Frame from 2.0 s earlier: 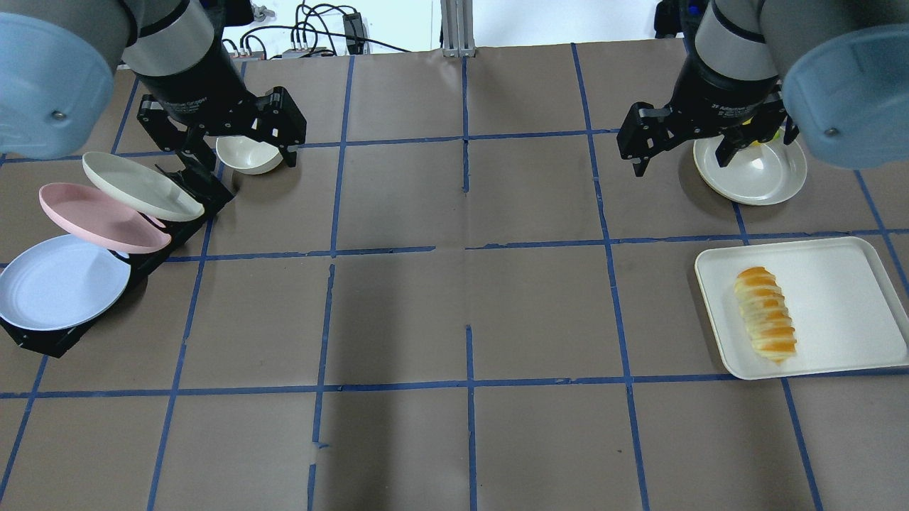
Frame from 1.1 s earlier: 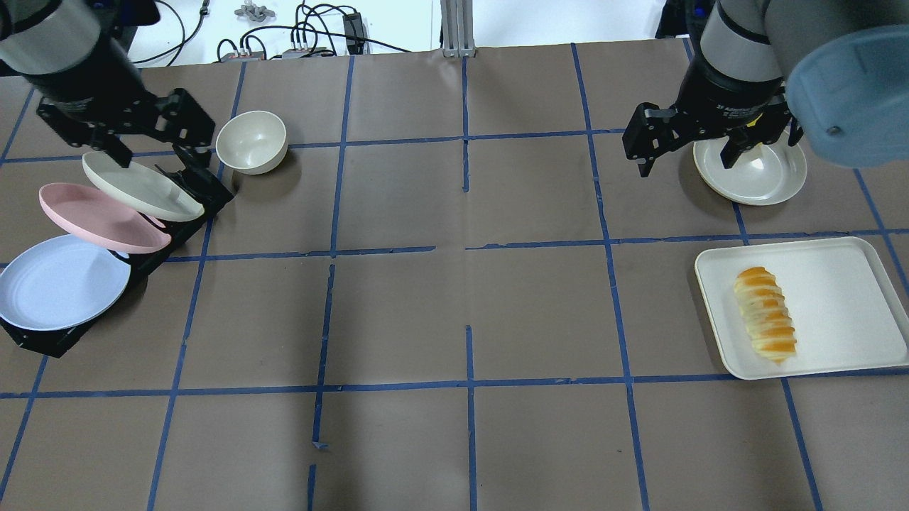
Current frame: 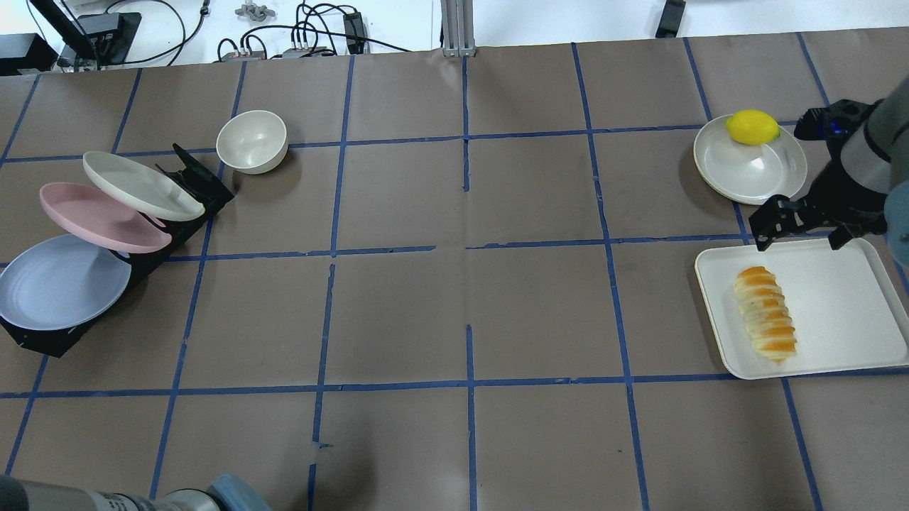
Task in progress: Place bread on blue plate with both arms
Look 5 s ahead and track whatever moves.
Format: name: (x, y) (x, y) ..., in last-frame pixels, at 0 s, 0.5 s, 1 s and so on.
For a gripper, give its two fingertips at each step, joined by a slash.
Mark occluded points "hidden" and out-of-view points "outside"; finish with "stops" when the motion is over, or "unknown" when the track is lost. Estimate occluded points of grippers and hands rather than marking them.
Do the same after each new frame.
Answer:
blue plate: (63, 282) (63, 282) (63, 282) (63, 282) (62, 282) (55, 282) (25, 274) (8, 264) (55, 229) (204, 218) (354, 229)
golden bread loaf: (766, 312) (766, 312) (766, 312) (766, 312) (766, 312) (766, 312) (766, 312) (767, 311) (775, 304) (793, 289) (823, 258)
robot's left gripper: outside outside outside/(5, 252) outside/(16, 257) (5, 258)/(14, 260) outside outside outside outside (146, 167)/(148, 168) (326, 194)/(328, 195)
robot's right gripper: (759, 244)/(828, 243) (767, 269)/(832, 272) (751, 275)/(810, 277) (736, 294)/(792, 296) (732, 305)/(787, 307) (735, 309)/(790, 310) (740, 317)/(783, 316) (754, 318)/(766, 317) (761, 310)/(771, 310) (782, 290)/(792, 290) (810, 267)/(822, 266)

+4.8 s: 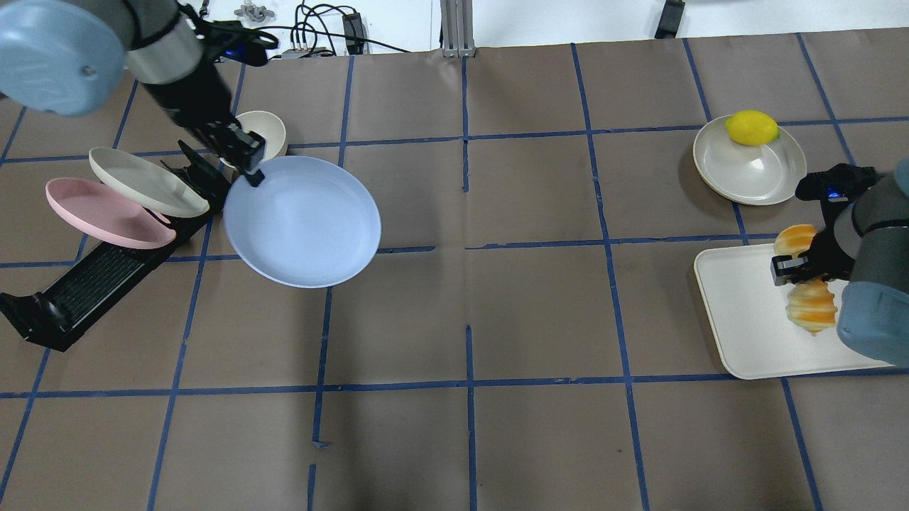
blue plate: (301, 221) (417, 237) (445, 241) (459, 243) stops
golden bread loaf: (805, 278) (844, 233) (826, 195) (786, 164) (684, 166) (577, 187) (521, 194) (490, 210) (473, 223) (463, 231) (461, 235)
robot's left gripper: (255, 178)/(257, 179) (372, 203)/(376, 204) (404, 196)/(409, 197) (390, 179)/(412, 183) (283, 154)/(340, 161) (229, 138)/(298, 148) (226, 146)/(297, 154) (228, 159)/(298, 166) stops
robot's right gripper: (794, 281)/(806, 280) (828, 238)/(841, 239) (826, 204)/(840, 204) (773, 165)/(787, 165) (670, 166)/(683, 165) (563, 184)/(574, 183) (515, 187)/(525, 186) (483, 201)/(492, 200) (467, 221)/(475, 219) (461, 227)/(470, 226) (457, 233)/(465, 232)

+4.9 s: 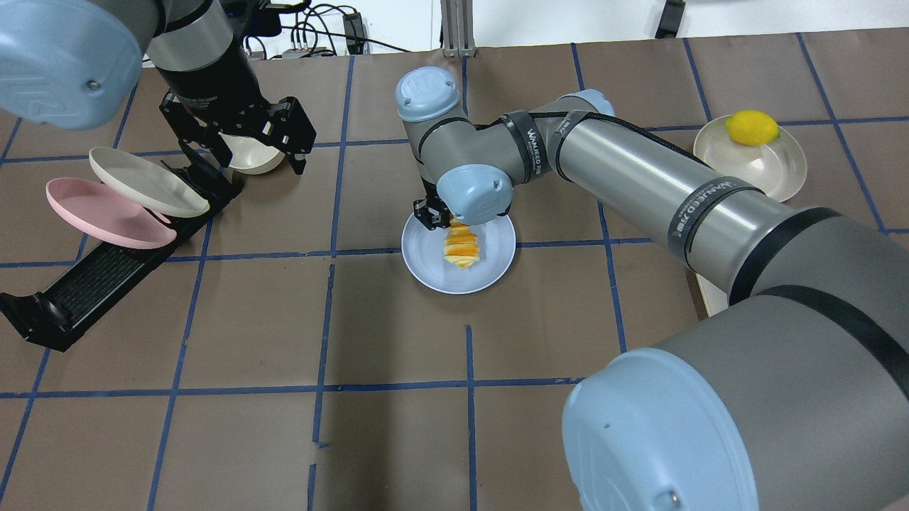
robot's right gripper: (458, 232)/(466, 231) (457, 235)/(467, 233) (441, 235)/(484, 228) (441, 217)/(491, 210) (483, 143)/(541, 138) (583, 61)/(651, 50) (643, 44)/(716, 31) (644, 81)/(719, 73) (651, 152)/(728, 145) (652, 181)/(732, 173) (650, 180)/(730, 171)

